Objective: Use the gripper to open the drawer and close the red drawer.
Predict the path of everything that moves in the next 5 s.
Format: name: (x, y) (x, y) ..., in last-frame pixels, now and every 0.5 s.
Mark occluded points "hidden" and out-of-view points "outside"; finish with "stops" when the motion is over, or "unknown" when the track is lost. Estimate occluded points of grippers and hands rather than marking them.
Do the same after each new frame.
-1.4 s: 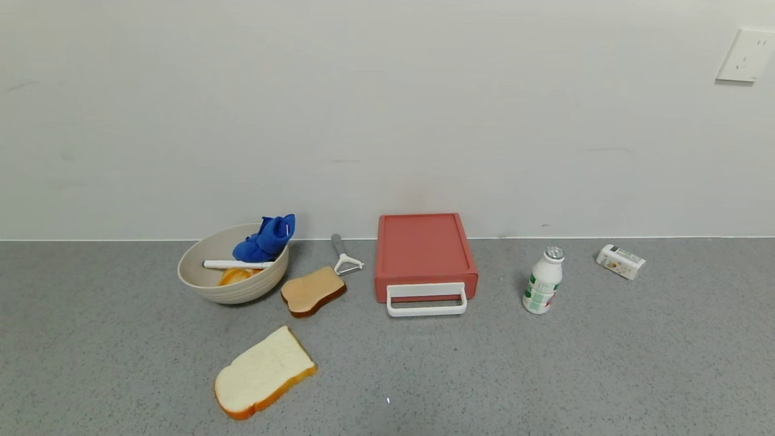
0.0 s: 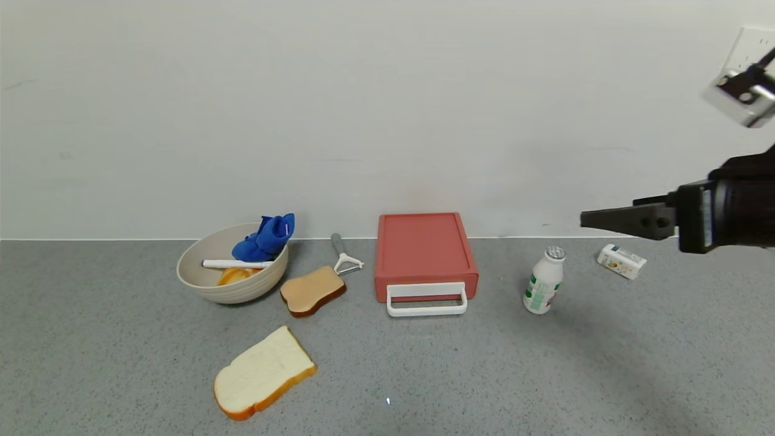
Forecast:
red drawer with white handle: (426, 268) (426, 268) (426, 268) (426, 268) (426, 268) (426, 268) (426, 268) (426, 268) (426, 271) (427, 279) (429, 293)
robot's right gripper: (623, 216) (529, 249) (493, 265) (477, 269) (450, 273) (436, 290) (444, 298) (451, 295) (456, 300) (461, 318) (469, 337)

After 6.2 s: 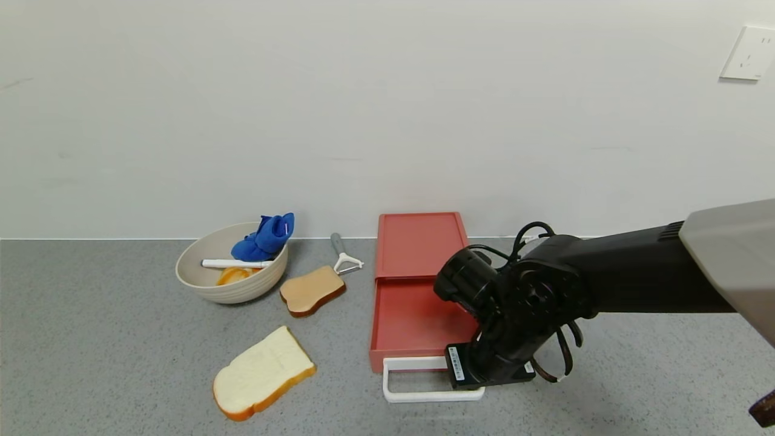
robot's right gripper: (476, 383) (483, 397) (495, 389) (550, 308) (590, 263) (597, 269) (586, 271) (493, 322) (443, 380) (414, 396) (410, 396)

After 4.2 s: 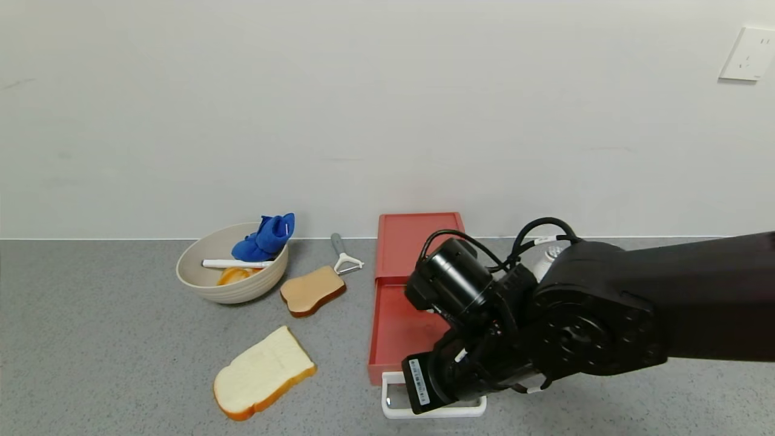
red drawer with white handle: (431, 340) (431, 340) (431, 340) (431, 340) (430, 336) (431, 321) (430, 306) (429, 291) (427, 278) (426, 271) (426, 268)
robot's right gripper: (429, 390) (414, 400) (414, 392) (418, 389) (420, 376) (425, 356) (425, 339) (424, 320) (422, 301) (419, 292) (419, 290)

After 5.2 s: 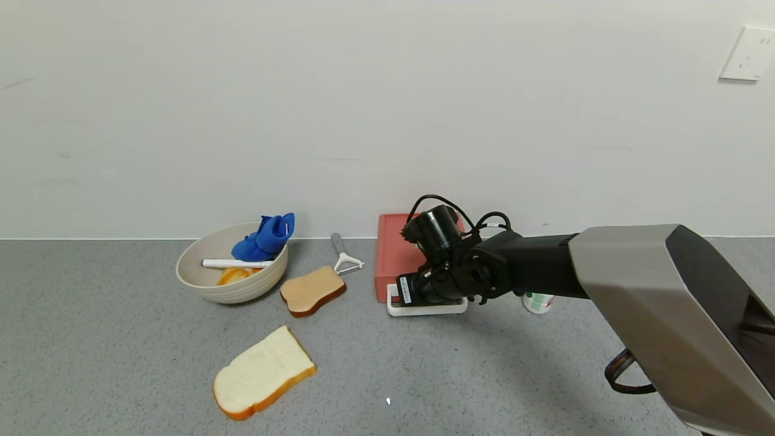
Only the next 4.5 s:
robot's right gripper: (419, 288) (430, 276) (469, 282) (526, 290) (623, 286) outside outside outside outside outside

